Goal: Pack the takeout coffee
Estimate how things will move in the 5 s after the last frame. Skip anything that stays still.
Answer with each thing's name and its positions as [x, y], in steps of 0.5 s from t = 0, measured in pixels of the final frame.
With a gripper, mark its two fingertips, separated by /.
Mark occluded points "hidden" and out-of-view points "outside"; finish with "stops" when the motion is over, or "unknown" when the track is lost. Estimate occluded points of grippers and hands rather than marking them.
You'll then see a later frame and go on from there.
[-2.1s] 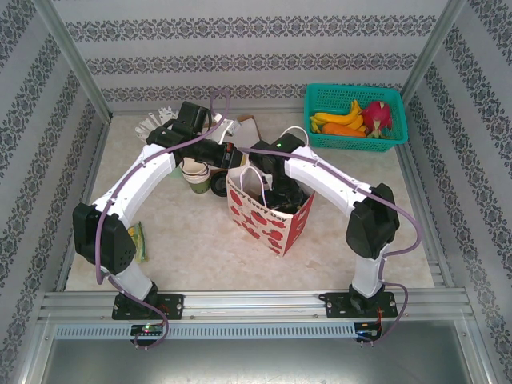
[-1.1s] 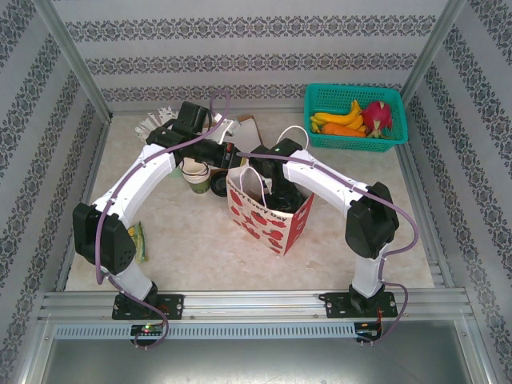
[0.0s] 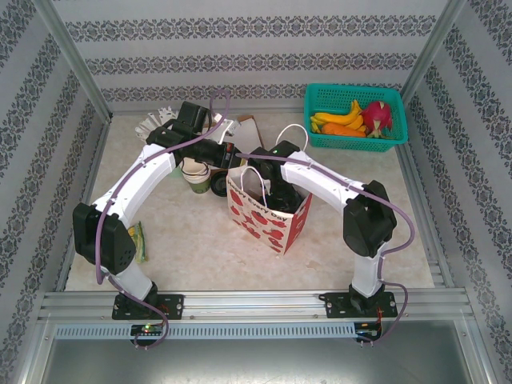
robot's right gripper: [271, 224]/[294, 216] [271, 225]/[294, 218] [271, 226]/[295, 218] [271, 225]/[294, 217] [270, 226]/[293, 218] [271, 228]/[294, 221] [271, 227]/[294, 219] [270, 225]/[293, 218] [264, 220]/[291, 213] [262, 215]/[290, 208] [261, 212]/[289, 204]

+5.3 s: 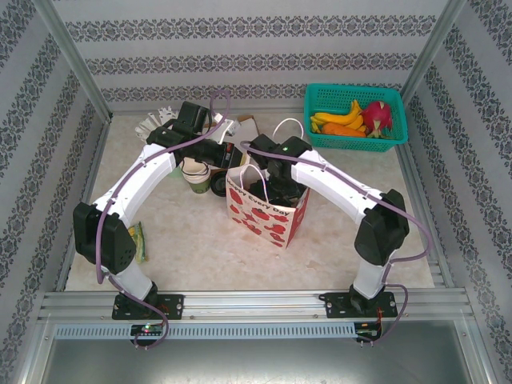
paper gift bag with red print: [266, 199] [266, 199] [266, 198] [267, 199] [266, 198] [262, 196] [255, 193] stops
coffee cup with black lid: [278, 213] [278, 213] [278, 213] [278, 213] [277, 212] [275, 209] [266, 204] stops
white wrapped straw: [167, 134] [167, 134] [167, 134] [167, 134] [167, 134] hidden [167, 134] [167, 134] hidden hidden [166, 146]
robot's left gripper: [244, 162]/[244, 162] [244, 162]/[245, 162] [244, 162]/[244, 162] [244, 162]/[244, 162] [242, 161]/[243, 161] [222, 156]/[235, 158] [163, 149]/[189, 139] [159, 142]/[179, 136] [162, 131]/[175, 129] [170, 131]/[173, 131] [159, 124]/[159, 124]
robot's right gripper: [261, 204]/[290, 198] [259, 193]/[290, 188] [263, 188]/[294, 181] [279, 195]/[309, 188] [301, 193]/[320, 197] [300, 187]/[307, 187] [286, 175]/[293, 173] [275, 168]/[294, 163] [295, 138]/[327, 137] [297, 131]/[329, 132] [298, 129]/[330, 129]

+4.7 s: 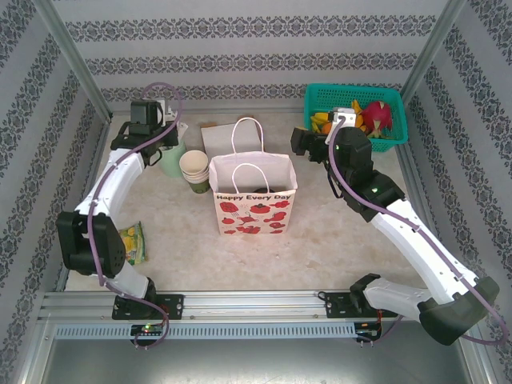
paper gift bag with red print: [253, 193] [253, 193] [253, 193] [253, 193] [253, 193] [253, 193] [253, 194] [254, 194] [252, 194] [234, 193] [210, 192]
coffee cup with black lid: [263, 203] [263, 203] [263, 203] [263, 203] [263, 203] [263, 203] [263, 203] [263, 203] [262, 203] [245, 201] [222, 198]
white wrapped straw: hidden [166, 146] [181, 140] [196, 154] [211, 168] [226, 182] [245, 185] [260, 186] [259, 186] [241, 185] [216, 182]
robot's left gripper: [169, 130]/[170, 130] [153, 125]/[154, 125] [155, 119]/[155, 119] [186, 127]/[186, 127] [222, 141]/[222, 141] [238, 159]/[239, 159] [247, 156]/[257, 170] [200, 155]/[227, 167] [210, 170]/[226, 170] [197, 170]/[197, 170] [168, 180]/[169, 180]
robot's right gripper: [299, 130]/[332, 132] [296, 129]/[327, 129] [297, 127]/[328, 129] [297, 127]/[328, 129] [297, 134]/[328, 134] [301, 140]/[332, 140] [299, 144]/[329, 145] [290, 145]/[319, 146] [290, 137]/[318, 142] [270, 136]/[297, 140] [253, 149]/[272, 151]

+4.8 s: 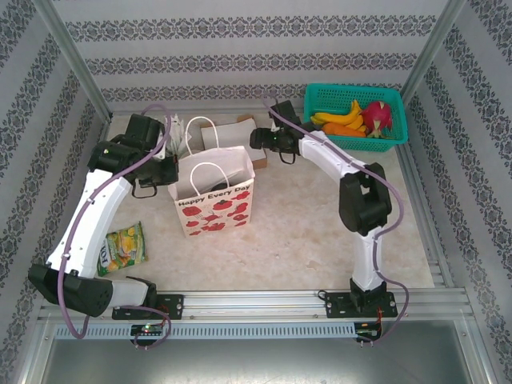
paper gift bag with red print: [213, 191] [210, 192] [219, 192] [227, 190] [232, 188] [238, 187] stops
coffee cup with black lid: [225, 198] [223, 198] [230, 198] [238, 198] [244, 198] [249, 198] stops
white wrapped straw: [219, 182] [216, 182] [225, 182] [235, 182] [241, 182] [247, 181] stops
cardboard tray of napkins: [233, 143] [233, 144] [251, 144] [272, 145] [281, 146] stops
white paper napkin: [232, 142] [232, 143] [249, 143] [269, 144] [278, 145] [278, 145] [279, 144] [279, 142] [279, 140] [280, 133] [285, 119]
robot's left gripper: [174, 176]/[174, 176] [168, 180]/[170, 180] [181, 177]/[183, 176] [191, 170]/[192, 170] [196, 167]/[198, 166] [204, 164]/[206, 164] [206, 167]/[211, 165] [197, 167]/[214, 160] [191, 166]/[215, 158] [185, 159]/[210, 153] [180, 156]/[205, 150]
robot's right gripper: [256, 142]/[277, 145] [259, 154]/[270, 154] [278, 154]/[280, 154] [309, 160]/[311, 161] [294, 152]/[312, 153] [273, 153]/[298, 154] [276, 152]/[292, 152] [281, 151]/[287, 151] [284, 146]/[285, 146] [286, 139]/[287, 139] [297, 126]/[298, 126]

